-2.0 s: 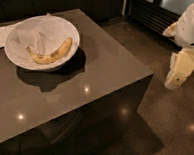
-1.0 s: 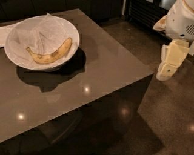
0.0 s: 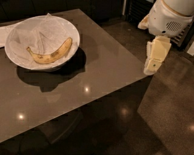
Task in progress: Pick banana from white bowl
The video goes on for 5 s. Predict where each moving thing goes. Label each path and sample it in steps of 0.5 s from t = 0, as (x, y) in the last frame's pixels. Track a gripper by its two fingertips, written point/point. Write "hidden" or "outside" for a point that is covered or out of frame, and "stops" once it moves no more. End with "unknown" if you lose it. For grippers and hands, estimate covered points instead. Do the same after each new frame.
robot gripper: (149, 73)/(140, 27) (137, 65)/(128, 22) (131, 59)/(121, 18) (125, 54)/(115, 14) (112, 45)/(102, 6) (108, 43)/(97, 4) (99, 40)/(87, 2) (87, 38)/(74, 6) (74, 37)/(62, 11) (68, 36)/(58, 16) (63, 36)/(55, 21)

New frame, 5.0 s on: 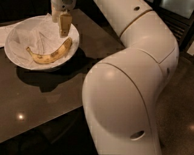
robot gripper: (63, 36)/(55, 21) (63, 40)/(55, 26) (63, 44)/(54, 30) (63, 47)/(54, 34) (61, 50)/(52, 37) (60, 53)/(52, 40) (60, 55)/(52, 43) (60, 56)/(51, 45) (59, 58)/(51, 47) (60, 59)/(52, 48) (61, 60)/(52, 48)

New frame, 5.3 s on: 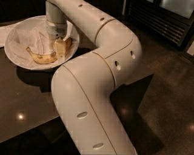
yellow banana: (52, 55) (52, 55) (52, 54) (51, 53) (51, 51) (50, 45) (48, 38) (50, 38) (57, 39) (63, 43) (65, 45)
robot gripper: (62, 61)/(52, 49) (61, 58)/(55, 50) (60, 57)/(56, 49) (60, 56)/(55, 48) (60, 54)/(55, 47) (60, 50)/(55, 41) (59, 43)/(53, 34) (60, 42)/(55, 34) (66, 45)/(61, 36) (71, 49)/(67, 40) (73, 51)/(69, 42)

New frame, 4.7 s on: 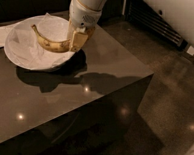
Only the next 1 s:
yellow banana: (65, 44) (68, 45) (77, 46)
robot gripper: (73, 51)/(69, 41) (76, 52)/(72, 42) (85, 55)/(82, 44)

